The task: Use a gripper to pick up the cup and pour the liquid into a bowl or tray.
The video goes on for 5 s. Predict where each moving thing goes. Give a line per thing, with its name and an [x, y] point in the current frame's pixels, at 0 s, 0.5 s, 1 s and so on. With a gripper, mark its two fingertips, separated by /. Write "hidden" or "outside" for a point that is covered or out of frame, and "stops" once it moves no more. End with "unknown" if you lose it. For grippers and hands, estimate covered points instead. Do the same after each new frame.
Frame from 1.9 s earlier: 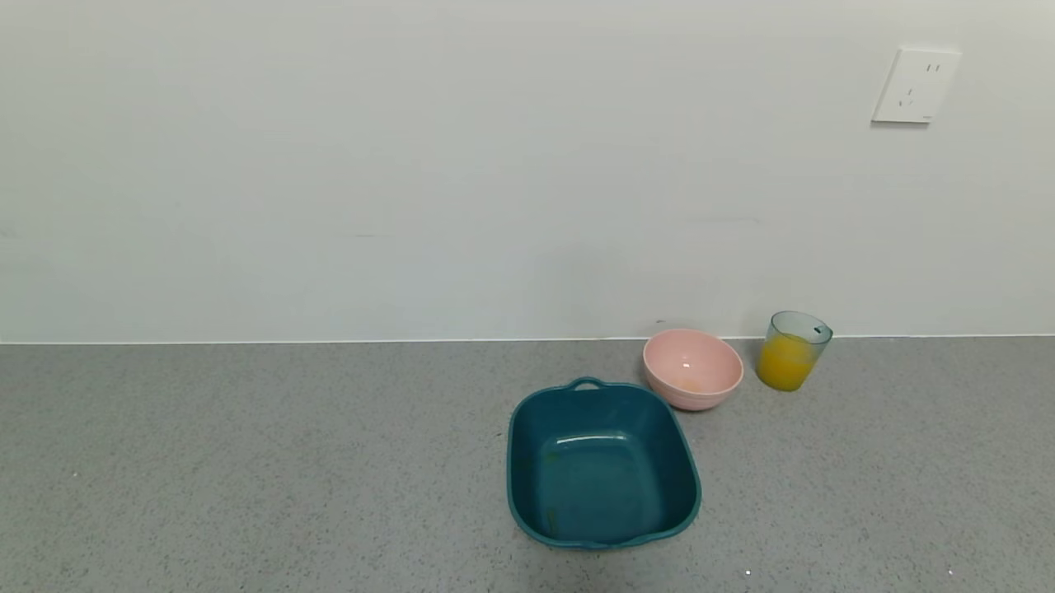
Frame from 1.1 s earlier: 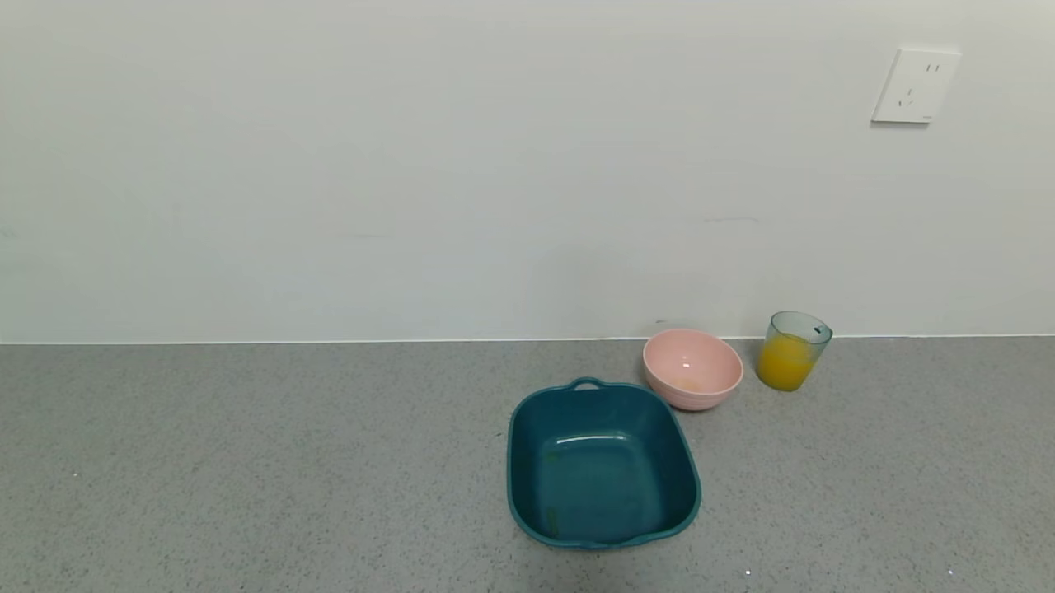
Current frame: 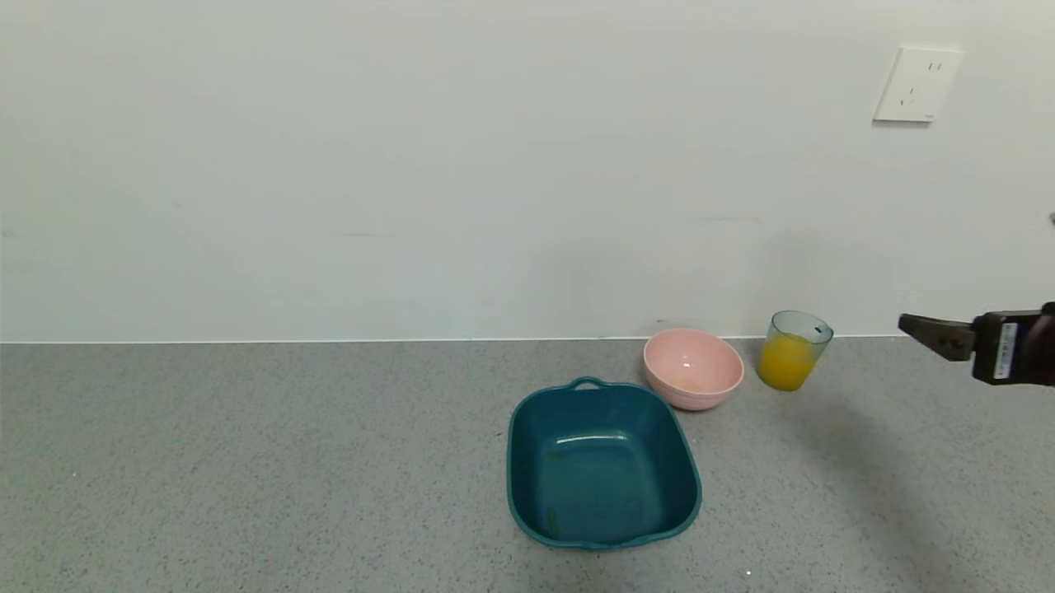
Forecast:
robot's right gripper: [903, 324]/[1000, 321] [814, 364]/[892, 364] [778, 391]/[849, 394] [763, 390]/[830, 396] [763, 372]/[826, 381] [758, 363]/[818, 374] [755, 359]/[815, 371] [756, 353]/[815, 367] [755, 349]/[813, 362] stops

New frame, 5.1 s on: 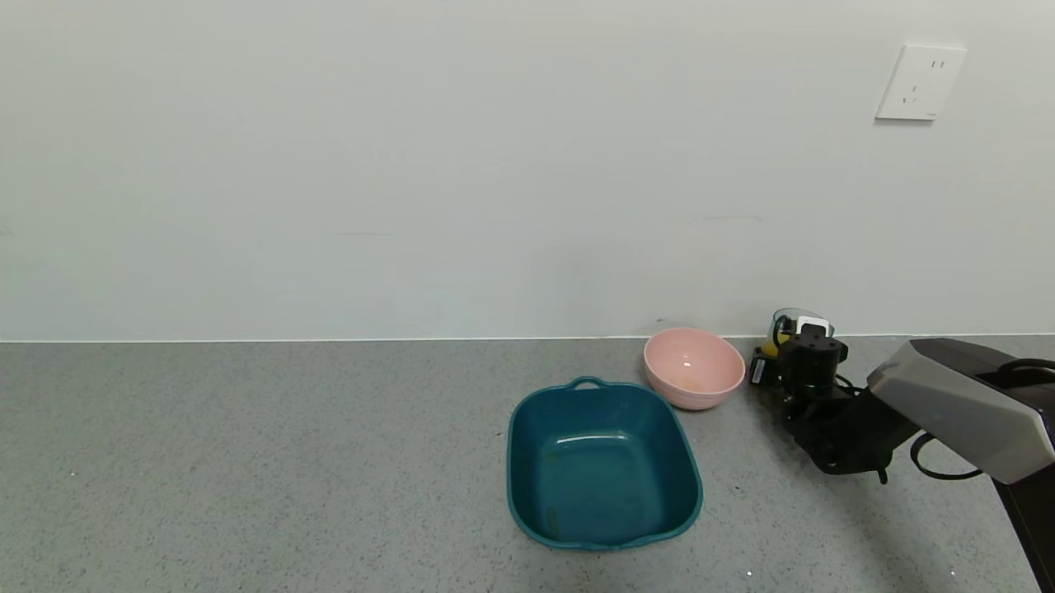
translucent blue cup: [793, 348] [794, 346] [799, 339] [806, 325] [814, 310] [813, 306] [803, 308] [792, 307] [782, 305] [771, 310] [764, 313]
robot's right gripper: [763, 351]/[808, 361] [763, 351]/[808, 361] [765, 347]/[812, 356] [772, 337]/[822, 341] [779, 325]/[831, 321] [778, 326]/[830, 315] [771, 331]/[821, 315] [765, 330]/[813, 310] [755, 329]/[802, 307] [748, 335]/[792, 311] [746, 339]/[787, 312]

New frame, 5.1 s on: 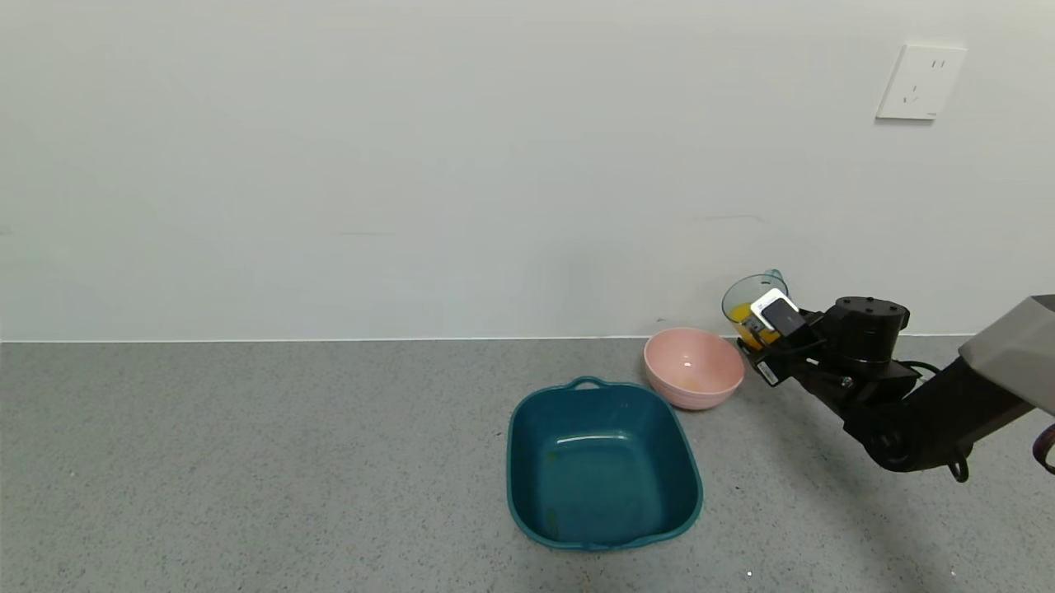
translucent blue cup: [763, 313] [760, 315] [756, 313] [754, 313] [758, 313] [755, 312] [756, 313] [753, 314] [751, 315] [746, 317] [737, 318]
robot's right gripper: [746, 340]/[787, 311] [747, 342]/[785, 310] [748, 344]/[782, 309] [751, 342]/[781, 304] [758, 340]/[785, 300] [761, 335]/[784, 294] [767, 332]/[788, 291] [769, 332]/[786, 290] [767, 331]/[780, 288] [765, 331]/[772, 287] [759, 329]/[760, 286]

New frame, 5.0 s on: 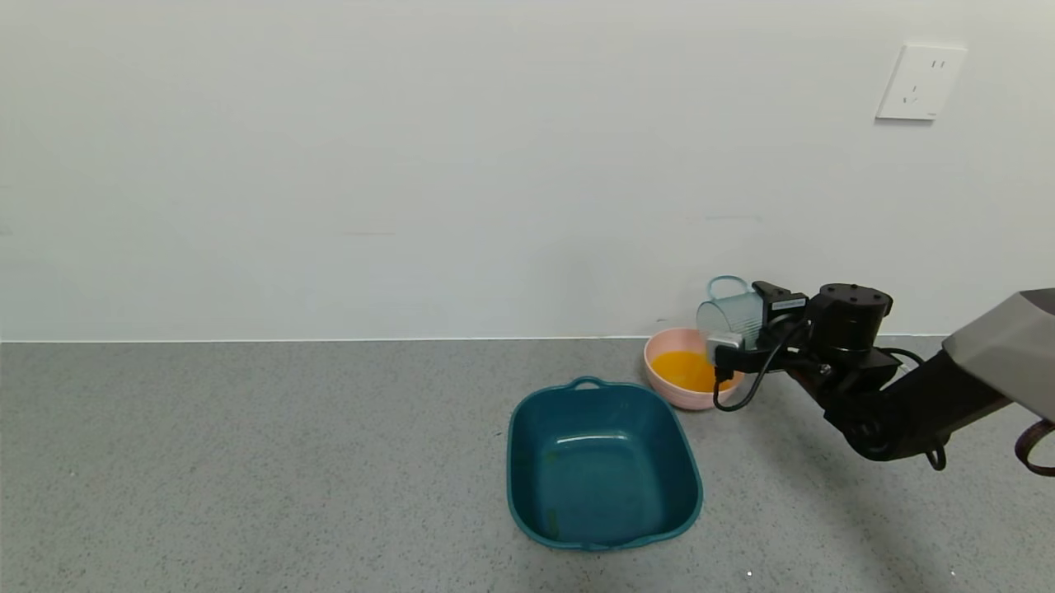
translucent blue cup: [737, 318] [733, 319] [731, 319] [730, 320] [731, 321] [734, 316] [743, 310] [772, 291] [816, 294] [835, 300] [835, 312]
robot's right gripper: [759, 329]/[760, 286] [757, 328]/[757, 285] [754, 328]/[754, 285] [752, 329]/[751, 286] [753, 329]/[752, 287] [755, 327]/[758, 284] [753, 330]/[773, 287] [773, 321]/[811, 285] [801, 321]/[855, 300] [802, 321]/[860, 316] [795, 328]/[849, 337]

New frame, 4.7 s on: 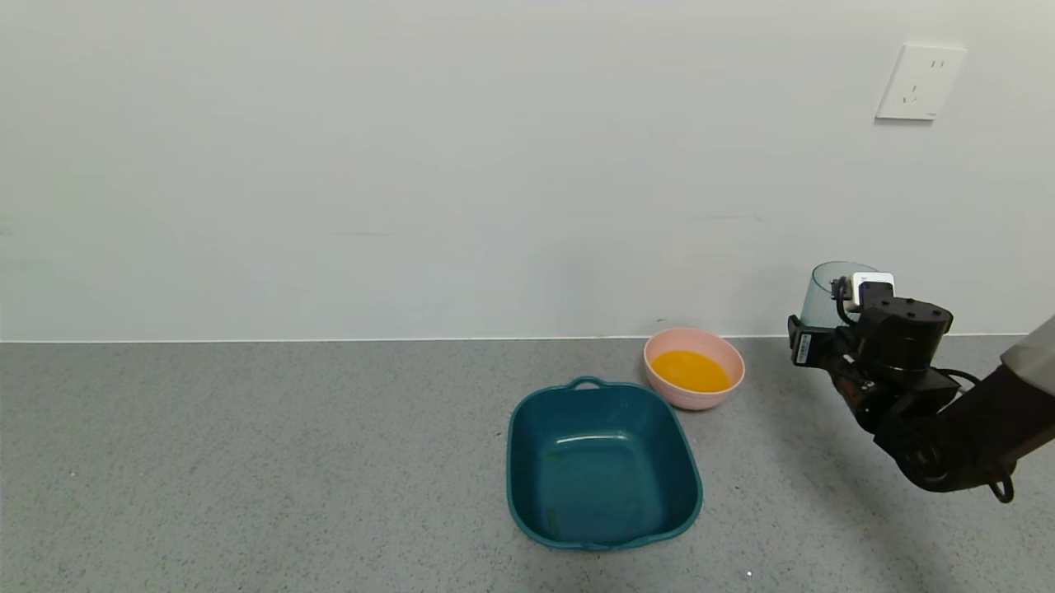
translucent blue cup: [839, 305] [832, 319] [827, 341] [826, 352] [824, 359] stops
robot's right gripper: [798, 321]/[854, 325] [791, 331]/[844, 340] [788, 348]/[839, 356] [793, 357]/[841, 366] [791, 363]/[839, 371] [789, 367]/[837, 375] [786, 368]/[841, 377] [784, 377]/[843, 385] [801, 386]/[868, 392] [853, 399]/[932, 402] [981, 454]/outside

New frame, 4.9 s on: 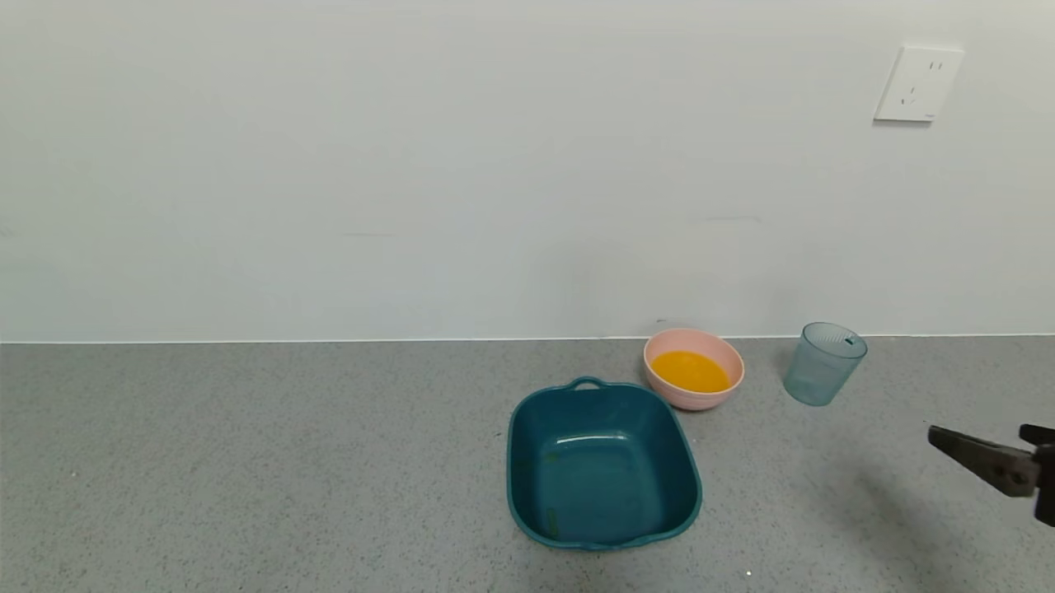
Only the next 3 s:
robot's right gripper: [936, 435]/[1026, 433] outside outside outside outside outside outside

